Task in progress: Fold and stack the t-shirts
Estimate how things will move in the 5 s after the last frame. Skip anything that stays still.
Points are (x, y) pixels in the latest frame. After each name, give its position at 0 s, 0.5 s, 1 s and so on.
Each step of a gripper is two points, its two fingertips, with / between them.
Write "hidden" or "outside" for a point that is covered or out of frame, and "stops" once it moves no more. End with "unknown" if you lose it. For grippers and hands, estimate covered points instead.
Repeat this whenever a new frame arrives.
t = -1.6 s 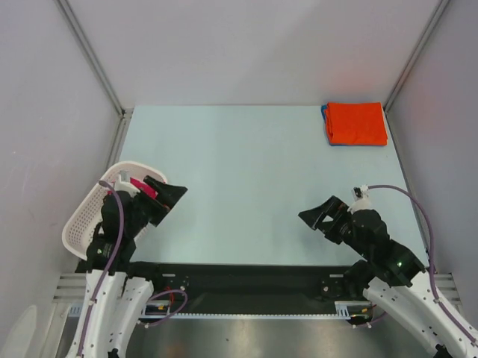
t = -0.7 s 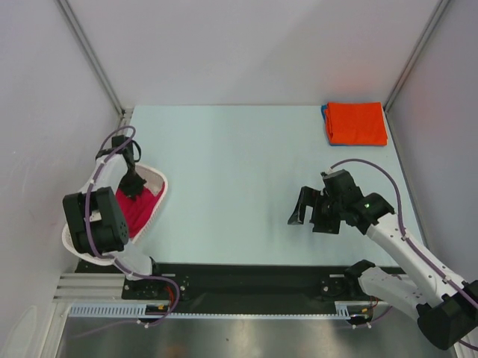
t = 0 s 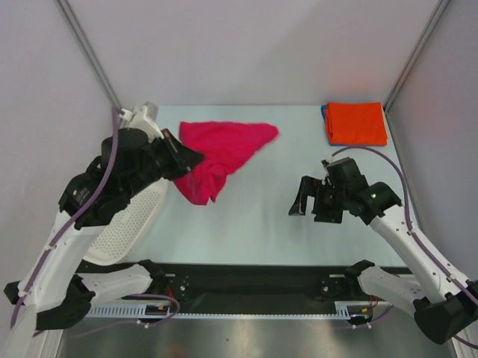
crimson t-shirt: (218, 154) (239, 192) (255, 224) (255, 223) (250, 214) (238, 196) (223, 218) (247, 224) stops
robot's left gripper: (204, 155)/(204, 155) (196, 205)/(219, 200) (196, 253)/(219, 247) (216, 236)/(227, 232) (222, 188)/(222, 188) (181, 154)/(181, 154) (224, 135)/(224, 135) (224, 160)/(243, 159) (188, 212)/(205, 211) (174, 235)/(190, 231) (176, 232)/(193, 228)
robot's right gripper: (290, 212)/(314, 218) (289, 227)/(313, 231) (276, 250)/(298, 247) (287, 241)/(296, 241) (291, 214)/(291, 214) (313, 189)/(313, 189) (305, 179)/(305, 179) (320, 187)/(340, 195) (255, 210)/(264, 209) (248, 225)/(258, 222) (259, 186)/(259, 186)

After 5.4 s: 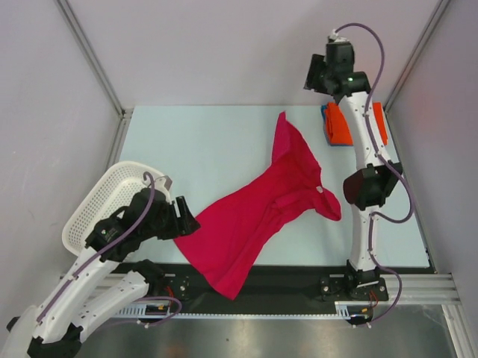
crimson t-shirt: (258, 212) (258, 213) (258, 213) (258, 213) (259, 213) (269, 213) (270, 215) (273, 210) (270, 196) stops
robot's left gripper: (182, 228)/(199, 225) (188, 235)/(204, 232) (195, 239)/(212, 236) (194, 242)/(211, 238) (194, 238)/(211, 234) (200, 235)/(218, 232) (206, 234)/(220, 235) (207, 199)/(220, 200) (194, 134)/(211, 132) (204, 171)/(216, 171) (214, 214)/(224, 215)
robot's right gripper: (307, 85)/(322, 88) (282, 175)/(297, 174) (281, 205)/(287, 204) (283, 211)/(287, 211) (306, 201)/(306, 201) (355, 220)/(371, 231) (311, 209)/(327, 214) (302, 200)/(318, 205) (301, 198)/(317, 203) (309, 215)/(324, 221) (310, 214)/(325, 220)

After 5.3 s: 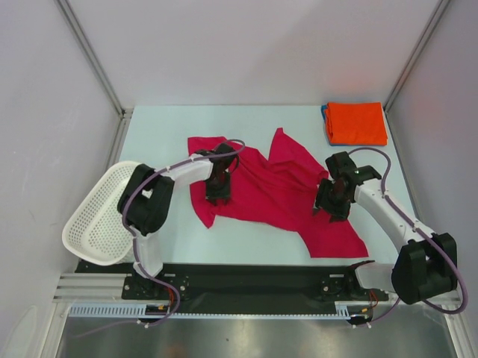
crimson t-shirt: (273, 192) (270, 191) (270, 191) (269, 190) (263, 183) (263, 183) (263, 183) stops
robot's left gripper: (215, 204)/(224, 203) (194, 187)/(203, 186) (192, 180)/(203, 179) (224, 202)/(232, 202) (207, 208)/(220, 208) (215, 203)/(227, 203) (217, 196)/(229, 197) (211, 201)/(223, 201) (209, 202)/(221, 202) (205, 206)/(218, 206) (179, 211)/(192, 206)
robot's right gripper: (314, 214)/(329, 220) (316, 214)/(331, 220) (328, 234)/(336, 241) (329, 233)/(331, 234) (318, 207)/(321, 209) (334, 196)/(341, 202) (334, 220)/(345, 231) (335, 221)/(344, 230) (337, 221)/(344, 228) (341, 222)/(341, 222) (358, 220)/(358, 220)

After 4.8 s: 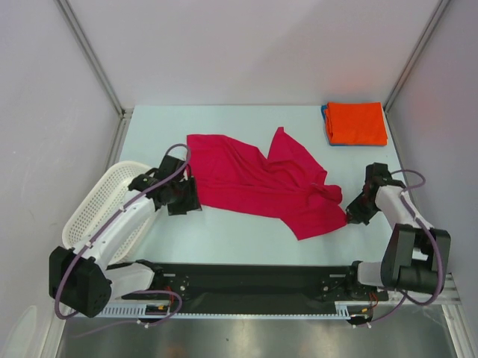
crimson t-shirt: (263, 183) (260, 188) (260, 189) (260, 189) (262, 182) (259, 161) (254, 158) (264, 184) (274, 211) (278, 226) (271, 213)
robot's left gripper: (187, 212)/(200, 209) (177, 219)/(185, 216) (174, 226)/(183, 220) (176, 224)/(182, 220) (178, 213)/(178, 213) (167, 163)/(167, 163) (143, 102)/(143, 102) (46, 119)/(46, 119) (135, 121)/(135, 121) (189, 156)/(189, 156) (192, 138)/(192, 138)
robot's right gripper: (349, 221)/(349, 221) (368, 216)/(368, 216) (366, 217)/(366, 217) (365, 217)/(365, 217) (367, 201)/(367, 201) (383, 141)/(383, 141) (429, 84)/(429, 84) outside outside (368, 122)/(368, 122) (348, 121)/(348, 121)

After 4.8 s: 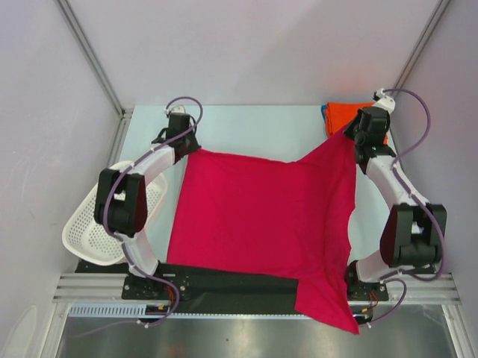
crimson t-shirt: (273, 221) (267, 197) (267, 191) (267, 195) (267, 201) (267, 204) (267, 207) stops
robot's left gripper: (194, 146)/(194, 146) (190, 130)/(190, 130) (188, 125)/(188, 125) (188, 131)/(188, 131) (182, 141)/(182, 141) (178, 146)/(178, 146) (176, 163)/(176, 163) (174, 167)/(174, 167) (173, 171)/(173, 171) (170, 173)/(176, 172) (178, 158)/(185, 156)
robot's right gripper: (352, 123)/(352, 123) (342, 107)/(342, 107) (340, 103)/(340, 103) (334, 116)/(334, 116) (342, 137)/(342, 137) (345, 150)/(345, 150) (345, 163)/(345, 163) (341, 176)/(341, 176) (341, 182)/(341, 182) (341, 188)/(341, 188) (336, 205)/(337, 205)

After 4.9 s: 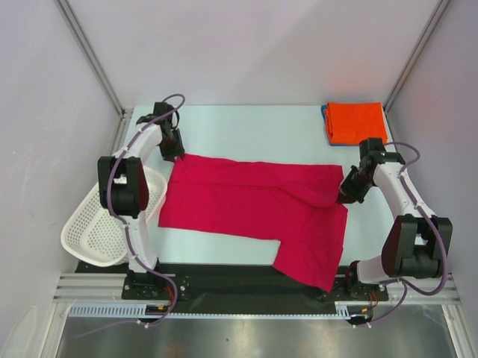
robot's left gripper: (176, 161)/(183, 160) (185, 156)/(191, 154) (191, 163)/(196, 161) stops
robot's right gripper: (338, 202)/(338, 202) (322, 193)/(335, 199) (280, 195)/(293, 194) (290, 192)/(298, 190) (297, 188)/(297, 188) (310, 162)/(321, 161) (301, 189)/(307, 188) (317, 198)/(325, 199) (312, 202)/(318, 204) (316, 204)/(316, 204) (336, 193)/(336, 193)

